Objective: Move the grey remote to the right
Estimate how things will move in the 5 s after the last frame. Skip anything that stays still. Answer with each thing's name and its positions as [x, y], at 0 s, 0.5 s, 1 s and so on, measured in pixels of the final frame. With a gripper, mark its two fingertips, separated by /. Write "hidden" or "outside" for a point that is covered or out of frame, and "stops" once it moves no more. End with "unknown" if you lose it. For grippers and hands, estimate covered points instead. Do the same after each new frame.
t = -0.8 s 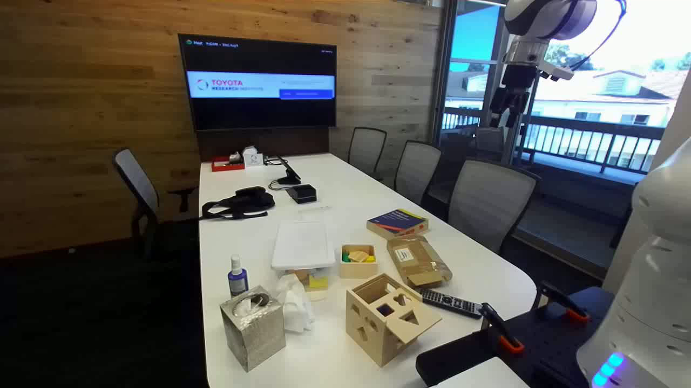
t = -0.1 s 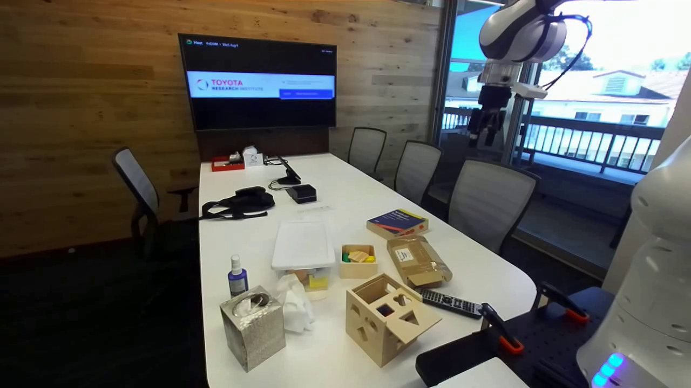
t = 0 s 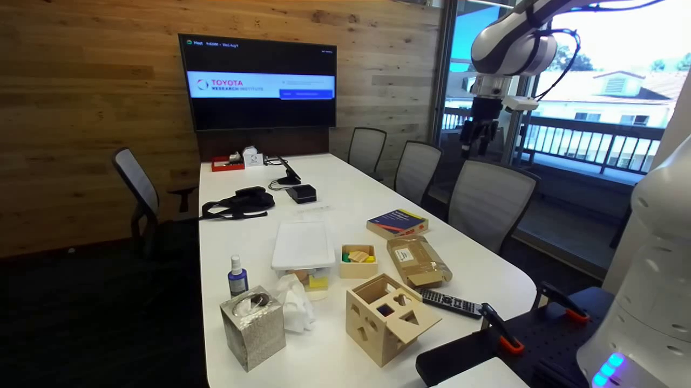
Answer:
gripper: [481, 154]/[466, 157] [467, 189]/[452, 193] [461, 222]/[442, 224] [458, 250]/[438, 252] [456, 270]/[445, 271] [449, 282]/[449, 282] [448, 290]/[447, 290] [448, 297]/[448, 297] stops

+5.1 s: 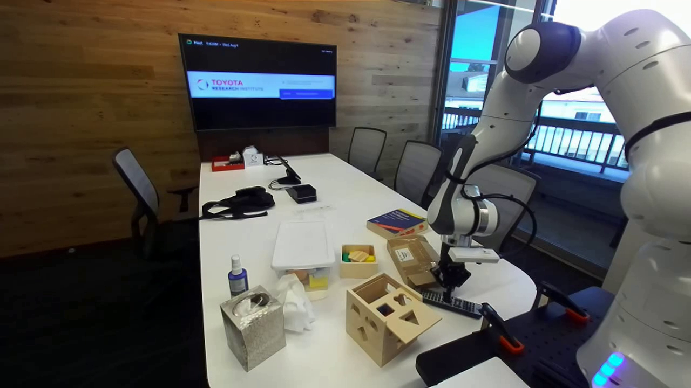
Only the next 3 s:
gripper: [447, 298]/[447, 298] [448, 298]/[448, 298] [447, 298]/[447, 298] [447, 298]/[447, 298] [452, 295]/[452, 295] [454, 275]/[451, 275] [458, 247]/[442, 249]

